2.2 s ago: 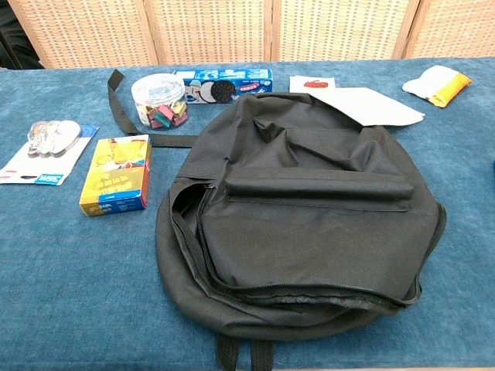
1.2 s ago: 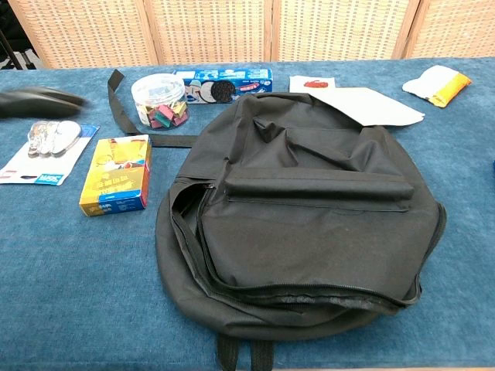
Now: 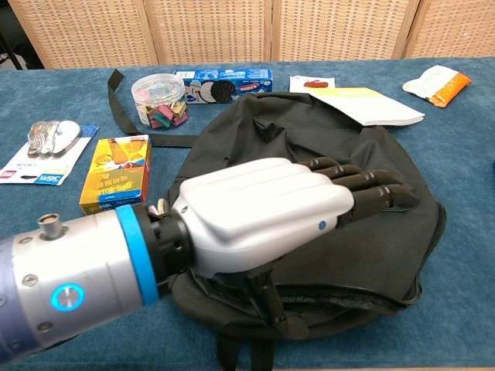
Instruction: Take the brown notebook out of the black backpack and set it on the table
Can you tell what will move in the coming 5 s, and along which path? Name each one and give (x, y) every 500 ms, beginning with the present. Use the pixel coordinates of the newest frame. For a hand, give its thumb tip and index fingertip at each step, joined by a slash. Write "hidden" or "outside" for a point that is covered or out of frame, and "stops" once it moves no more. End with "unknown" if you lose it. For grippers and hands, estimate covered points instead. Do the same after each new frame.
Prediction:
black backpack: (298, 220) (298, 220) (297, 219) (295, 214) (293, 197) (292, 183) (293, 175) (293, 173) (292, 175) (292, 173) (291, 171)
left robot hand: (302, 331)/(415, 202) (314, 313)/(404, 216) (328, 244)/(350, 224) (311, 147)/(327, 133) (313, 47)/(322, 35) (329, 14)/(336, 3) (359, 12)/(369, 0) (364, 9)/(374, 0) (355, 3)/(366, 0) (359, 2)/(370, 0) outside
right robot hand: outside outside outside outside outside (493, 251)/(476, 175) (420, 263)/(351, 174) (329, 257)/(292, 227) (343, 254)/(297, 221) (345, 236)/(287, 200) (341, 224)/(283, 191)

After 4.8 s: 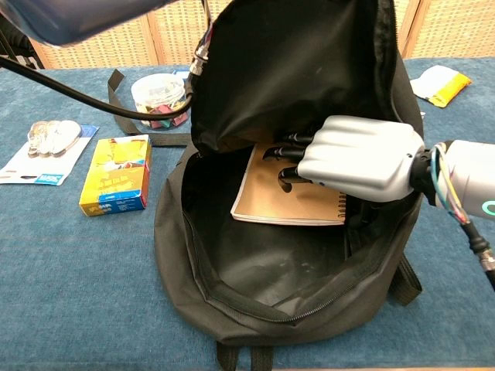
black backpack: (292, 172) (291, 171) (290, 170) (289, 172) (290, 177) (290, 179) (289, 182) stops
brown spiral notebook: (294, 177) (285, 176) (264, 165) (261, 162) (280, 172) (312, 190) (403, 191) (476, 168) (467, 104) (443, 82) (458, 113)
left robot hand: outside outside outside outside (326, 4)/(337, 0) (318, 7)/(326, 0) (307, 14)/(314, 2) (298, 15)/(303, 3) (293, 17)/(297, 3) (301, 11)/(305, 0) (319, 19)/(324, 0)
right robot hand: (348, 224)/(287, 190) (330, 223)/(277, 193) (295, 200)/(282, 190) (294, 196)/(280, 187) (339, 185)/(323, 179) (393, 169)/(370, 161) outside outside outside outside outside

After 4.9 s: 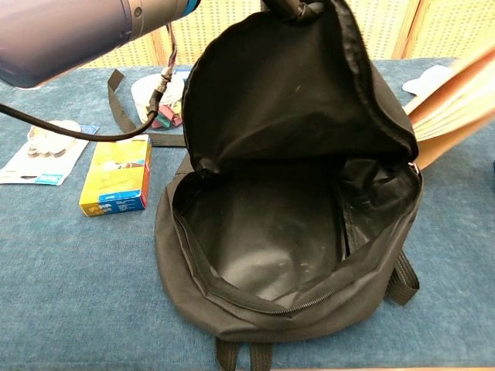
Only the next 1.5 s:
black backpack: (288, 182) (292, 198) (297, 214) (299, 220)
brown spiral notebook: (456, 108) (463, 131) stops
left robot hand: (316, 12)/(320, 0) (331, 49)/(340, 0) (197, 25)/(222, 0) outside

